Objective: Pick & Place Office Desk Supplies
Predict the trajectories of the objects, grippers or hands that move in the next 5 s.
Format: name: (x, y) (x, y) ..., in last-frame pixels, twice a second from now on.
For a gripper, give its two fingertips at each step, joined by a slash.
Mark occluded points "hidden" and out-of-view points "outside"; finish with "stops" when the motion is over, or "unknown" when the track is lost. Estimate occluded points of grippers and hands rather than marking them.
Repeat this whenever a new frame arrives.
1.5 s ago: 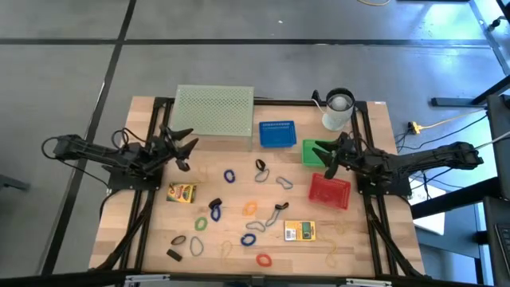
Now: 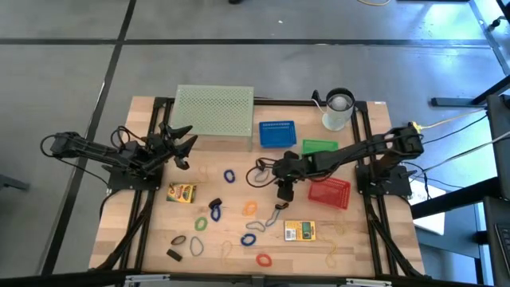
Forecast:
robot's left gripper: (193, 127)/(197, 136) (193, 127)/(198, 136) (188, 123)/(192, 131) (187, 123)/(191, 132) (181, 119)/(185, 128) (184, 121)/(189, 130) stops
robot's right gripper: (275, 183)/(276, 176) (279, 184)/(280, 177) (280, 180)/(280, 180) (264, 162)/(264, 161) (272, 131)/(272, 131) (281, 140)/(281, 140) (313, 151)/(314, 150) (324, 149)/(325, 149) (317, 148)/(324, 147) (286, 145)/(294, 141) (267, 161)/(272, 155)

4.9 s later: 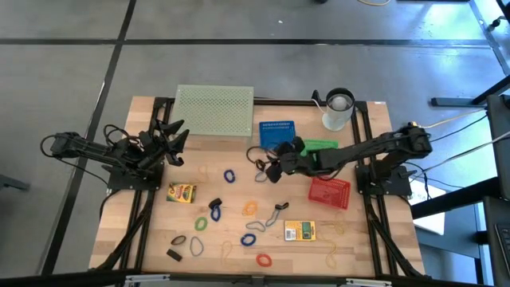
gray hair tie: (262, 175) (261, 175) (260, 176) (259, 177) (259, 177) (259, 177) (260, 177) (260, 179) (255, 174) (250, 166) (246, 160)
robot's right gripper: (268, 157)/(273, 151) (268, 167)/(272, 160) (266, 170)/(270, 164) (258, 176)/(261, 170) (260, 175)/(263, 170) (260, 176)/(264, 172) (263, 176)/(264, 174) (263, 175)/(263, 175) (256, 167)/(256, 167) (251, 158)/(251, 158) (249, 155)/(249, 155)

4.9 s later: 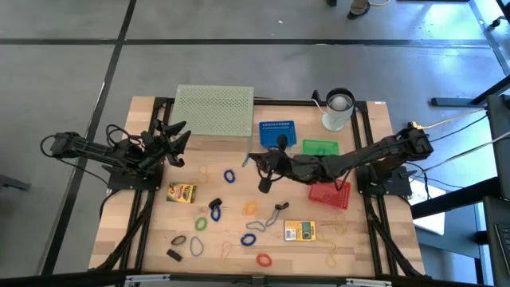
robot's right gripper: (249, 155)/(249, 155) (256, 157)/(256, 157) (300, 152)/(300, 152) (323, 145)/(323, 145) (324, 147)/(328, 146) (302, 148)/(310, 145) (260, 162)/(264, 157) (258, 171)/(263, 162) (257, 172)/(261, 163) (259, 167)/(259, 167) (254, 158)/(254, 158)

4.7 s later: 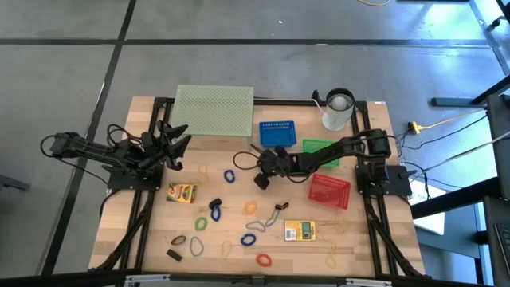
black hair tie: hidden hidden (256, 153) (275, 155) hidden hidden hidden hidden (312, 157) stops
robot's right gripper: (259, 167)/(259, 167) (253, 144)/(253, 144) (251, 155)/(251, 155) (273, 157)/(273, 157) (311, 155)/(311, 155) (315, 155)/(317, 154) (311, 152)/(319, 148) (288, 167)/(293, 162) (276, 195)/(279, 189) (277, 203)/(280, 193) (281, 211)/(282, 202)

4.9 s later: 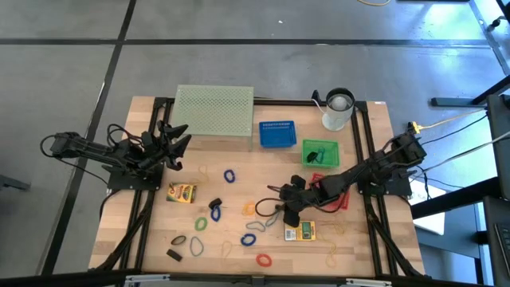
black hair tie: (282, 206) (282, 206) (279, 202) (271, 189) hidden hidden hidden hidden hidden hidden (321, 155)
robot's right gripper: (279, 209)/(282, 199) (281, 210)/(282, 202) (281, 206)/(281, 205) (266, 179)/(267, 178) (253, 161)/(253, 160) (283, 145)/(284, 144) (321, 151)/(322, 150) (321, 152)/(323, 151) (310, 156)/(318, 150) (280, 169)/(285, 163) (268, 204)/(269, 196)

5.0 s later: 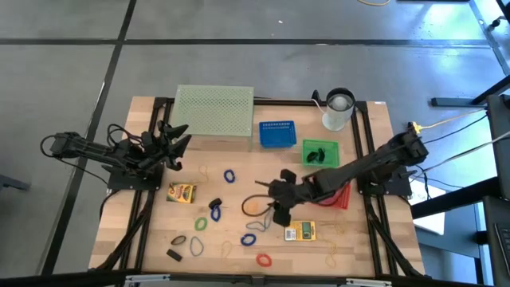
gray hair tie: (269, 217) (269, 217) (268, 217) (265, 212) (260, 185) (273, 143) hidden hidden hidden hidden hidden
robot's right gripper: (268, 204)/(269, 196) (270, 214)/(270, 206) (271, 215)/(270, 208) (271, 213)/(271, 213) (264, 172)/(264, 172) (275, 145)/(275, 144) (291, 140)/(291, 140) (317, 149)/(317, 149) (324, 155)/(325, 155) (321, 155)/(329, 152) (303, 183)/(310, 181)

